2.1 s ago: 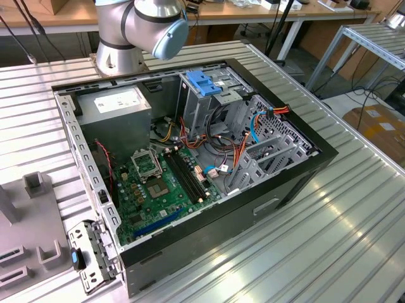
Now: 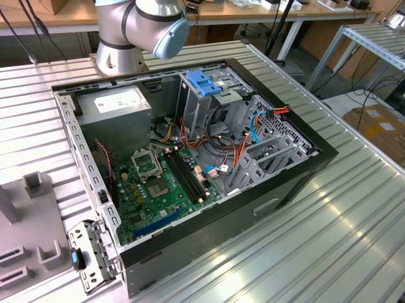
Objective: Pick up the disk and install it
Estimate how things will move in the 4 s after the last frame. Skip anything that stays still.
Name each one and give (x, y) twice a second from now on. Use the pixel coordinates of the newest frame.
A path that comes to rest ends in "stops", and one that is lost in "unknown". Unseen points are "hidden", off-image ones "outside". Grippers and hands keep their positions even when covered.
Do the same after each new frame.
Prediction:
hard disk in blue caddy: hidden hidden (3, 107) (5, 103) (6, 99) (8, 94) (9, 89) (11, 85) (12, 81)

